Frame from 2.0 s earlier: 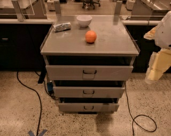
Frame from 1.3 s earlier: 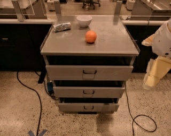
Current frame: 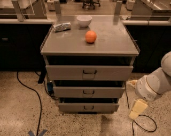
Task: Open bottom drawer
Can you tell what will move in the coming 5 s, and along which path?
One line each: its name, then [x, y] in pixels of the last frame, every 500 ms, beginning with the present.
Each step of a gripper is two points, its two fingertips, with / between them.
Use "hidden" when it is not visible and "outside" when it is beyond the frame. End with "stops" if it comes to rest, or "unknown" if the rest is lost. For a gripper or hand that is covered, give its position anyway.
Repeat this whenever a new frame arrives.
robot gripper with yellow fingers: [127, 83]/[131, 119] [124, 85]/[127, 121] [120, 90]/[123, 124] [118, 96]/[120, 127] [118, 103]/[117, 130] [118, 104]/[116, 131] [116, 107]/[115, 132] [116, 108]/[115, 132] [116, 108]/[115, 130] [114, 108]/[113, 129] [110, 105]/[109, 126]

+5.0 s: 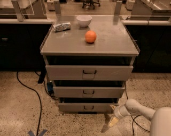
grey drawer with black handle: [88, 105] [88, 105] [88, 105] [88, 105] [88, 106] [88, 110] [88, 110] [88, 110] [88, 112] [88, 113] [88, 115]
robot gripper with yellow fingers: [110, 105]/[109, 126] [106, 102]/[105, 123] [103, 101]/[103, 120] [103, 101]/[102, 121] [103, 102]/[102, 122] [105, 105]/[104, 124] [104, 106]/[103, 125] [104, 109]/[104, 128] [104, 111]/[104, 131] [104, 113]/[104, 133] [103, 117]/[105, 135]

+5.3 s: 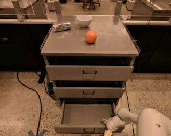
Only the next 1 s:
robot gripper with yellow fingers: [103, 120]/[105, 135] [104, 123]/[106, 135] [105, 127]/[107, 135]

